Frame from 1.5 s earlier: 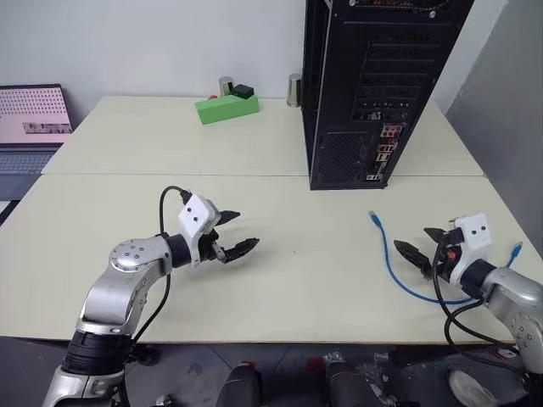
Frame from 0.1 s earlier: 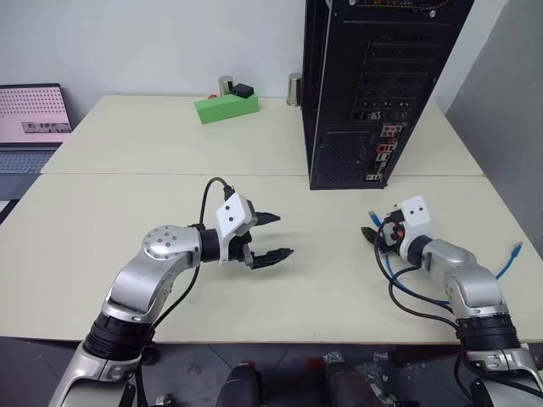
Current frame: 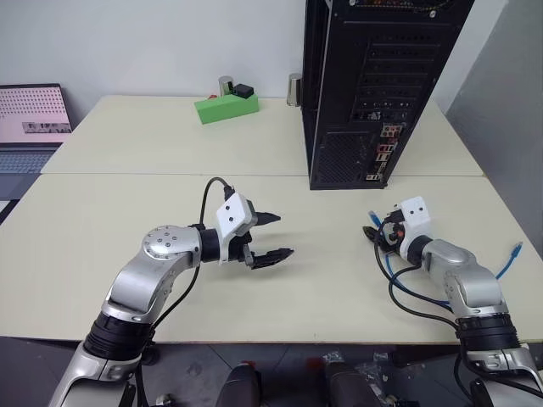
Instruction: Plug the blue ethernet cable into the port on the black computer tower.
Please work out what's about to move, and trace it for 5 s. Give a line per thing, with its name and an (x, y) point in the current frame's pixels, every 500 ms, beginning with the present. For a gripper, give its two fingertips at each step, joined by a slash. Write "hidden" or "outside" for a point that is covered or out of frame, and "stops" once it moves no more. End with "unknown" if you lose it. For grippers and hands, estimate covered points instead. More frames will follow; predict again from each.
blue ethernet cable: (438, 275) (423, 277) (408, 279) (401, 281) (400, 281) (399, 282) (399, 282) (399, 282) (399, 281) (399, 279) (402, 282)
left gripper: (281, 218)/(294, 250) (285, 224)/(294, 258) (290, 230)/(295, 265) (295, 237)/(296, 267) (297, 245)/(298, 261) (301, 249)/(300, 257) (303, 248)/(298, 259) (305, 243)/(300, 255) (305, 242)/(300, 254) (305, 241)/(300, 252) (300, 231)/(300, 257)
right gripper: (363, 226)/(385, 220) (341, 238)/(354, 232) (319, 249)/(324, 244) (309, 258)/(311, 250) (308, 263)/(311, 251) (315, 267)/(319, 246) (309, 260)/(317, 243) (300, 262)/(308, 247) (302, 254)/(306, 248) (303, 251)/(306, 246) (312, 251)/(316, 246)

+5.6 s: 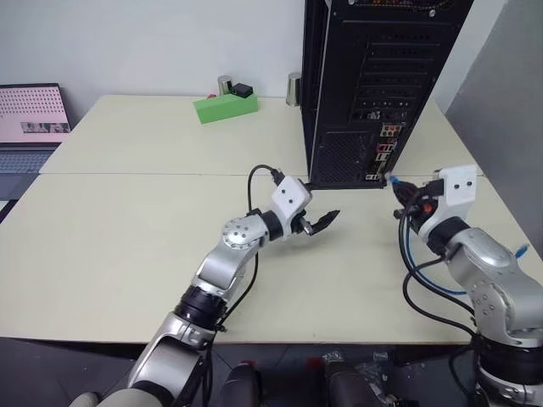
blue ethernet cable: (442, 258) (441, 240) (438, 238) (438, 237) (438, 237) (438, 237) (438, 237) (438, 237) (438, 236) (436, 234) (432, 232)
left gripper: (316, 186)/(340, 210) (309, 168)/(333, 187) stops
right gripper: (393, 185)/(396, 181) (388, 165)/(393, 161) (384, 159)/(390, 155) (384, 157)/(389, 154) (384, 158)/(389, 154) (384, 157)/(389, 153) (384, 157)/(389, 153) (384, 156)/(389, 153) (384, 155)/(390, 151) (381, 153)/(387, 150) (378, 152)/(387, 148)

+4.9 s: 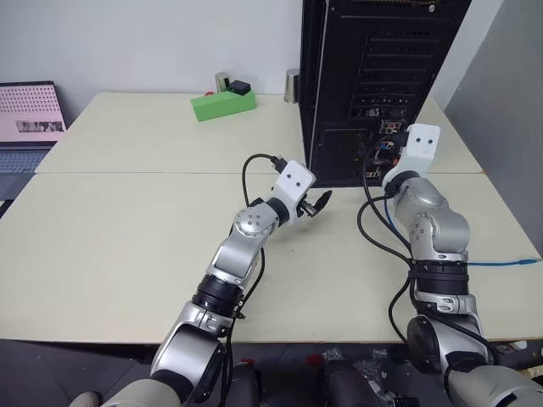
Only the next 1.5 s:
left gripper: (310, 172)/(332, 190) (308, 171)/(331, 189) (300, 168)/(323, 188) (287, 167)/(309, 192)
right gripper: (378, 152)/(386, 148) (377, 155)/(395, 151) (386, 168)/(418, 160) (404, 170)/(442, 157)

